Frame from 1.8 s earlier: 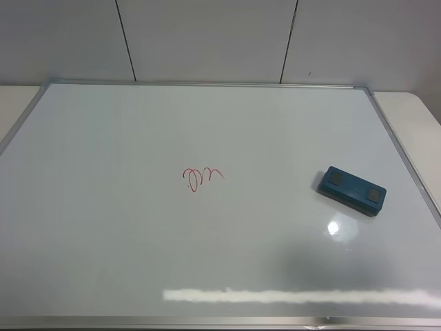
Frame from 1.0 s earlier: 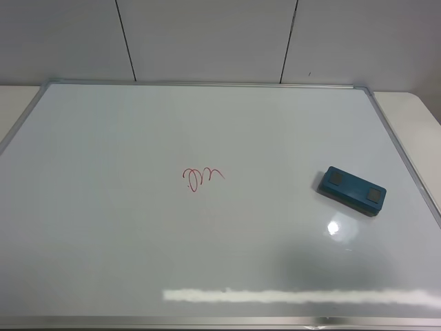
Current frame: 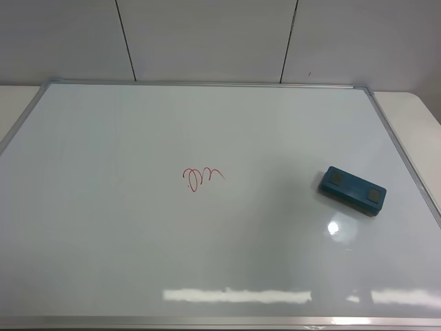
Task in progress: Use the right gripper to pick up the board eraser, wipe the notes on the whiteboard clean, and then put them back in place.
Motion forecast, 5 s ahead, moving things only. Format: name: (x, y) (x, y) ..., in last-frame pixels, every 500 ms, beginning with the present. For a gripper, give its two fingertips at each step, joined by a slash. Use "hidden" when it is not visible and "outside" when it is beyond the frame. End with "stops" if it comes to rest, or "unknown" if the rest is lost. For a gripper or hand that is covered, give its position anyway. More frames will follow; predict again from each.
black robot gripper: outside outside outside (361, 198)/(370, 175) (386, 216)/(387, 190) (381, 207)/(380, 185) (350, 204)/(358, 179) (335, 203)/(348, 177) (332, 208)/(347, 179) (335, 208)/(347, 181) (331, 199)/(343, 175)

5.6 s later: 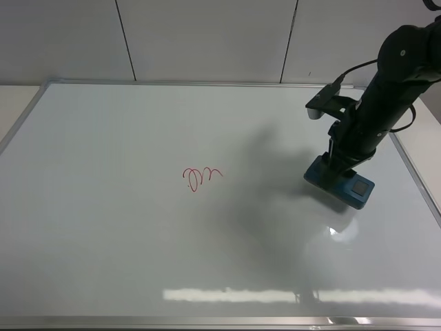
blue board eraser: (339, 182) (303, 151) (268, 150) (250, 158) (232, 165) (218, 171) (182, 193) (175, 195) (204, 170) (234, 154) (250, 145)
black robot gripper: (325, 186)/(337, 166) (289, 155)/(301, 136) (253, 155)/(261, 137) (235, 164)/(243, 145) (216, 173)/(225, 154) (202, 181)/(211, 161) (166, 206)/(175, 183) (159, 208)/(168, 185) (189, 181)/(198, 161) (219, 162)/(231, 144) (231, 153)/(249, 136)

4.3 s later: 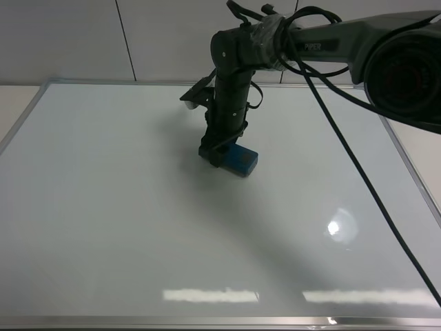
blue board eraser: (229, 157) (244, 148) (255, 133) (270, 112) (302, 114) (330, 158) (336, 180) (339, 192) (336, 193) (331, 197) (331, 198)
black robot gripper: (215, 165)/(225, 146) (227, 156)/(243, 139) (236, 138)/(259, 125) (248, 113)/(280, 104) (279, 112)/(316, 104) (308, 152)/(345, 150) (315, 174)/(353, 171) (319, 186)/(356, 183) (315, 188)/(352, 185) (308, 194)/(348, 189) (303, 189)/(350, 183)

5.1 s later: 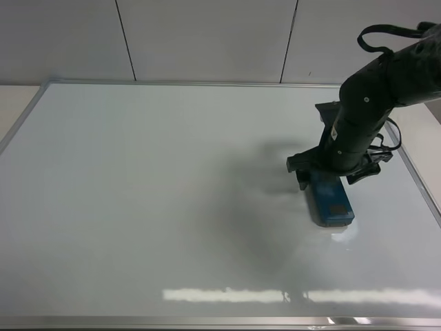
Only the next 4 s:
black robot gripper: (302, 188)/(351, 182) (347, 149)/(408, 141) outside outside outside outside outside outside outside

